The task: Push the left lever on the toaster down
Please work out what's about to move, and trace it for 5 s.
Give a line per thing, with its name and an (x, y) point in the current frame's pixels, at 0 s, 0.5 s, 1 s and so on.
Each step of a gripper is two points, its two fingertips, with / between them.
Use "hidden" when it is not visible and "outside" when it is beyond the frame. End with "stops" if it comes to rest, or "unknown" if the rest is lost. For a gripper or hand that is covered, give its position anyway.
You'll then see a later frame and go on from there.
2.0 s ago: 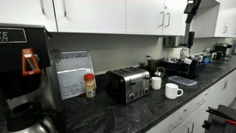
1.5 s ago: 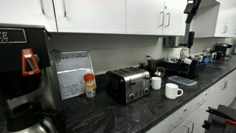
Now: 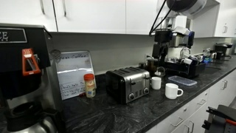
gripper: (162, 62)/(156, 65) (152, 70)/(145, 74) (144, 73)/(135, 76) (144, 73)/(135, 76) (143, 73)/(135, 76) (142, 73)/(133, 77) (140, 78)/(134, 80) (134, 81)/(134, 81) (133, 83)/(133, 83) (133, 84)/(133, 84) (133, 86)/(133, 86)

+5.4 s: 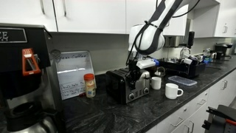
black toaster lever: (133, 88) (133, 90) (133, 91) (133, 92) (133, 92) (133, 90) (133, 85) stops
gripper: (133, 86)/(133, 86) (133, 88)/(133, 88) (134, 91)/(134, 91) (134, 91)/(134, 91) (134, 91)/(134, 91) (134, 91)/(134, 91) (132, 90)/(132, 91) (128, 86)/(127, 86) (128, 78)/(128, 78) (133, 64)/(132, 65) (140, 52)/(136, 53)

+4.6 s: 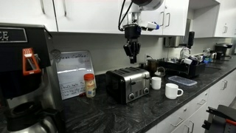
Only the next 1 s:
gripper: (134, 62)/(133, 62) (142, 49)/(136, 50) (149, 39)/(142, 40)

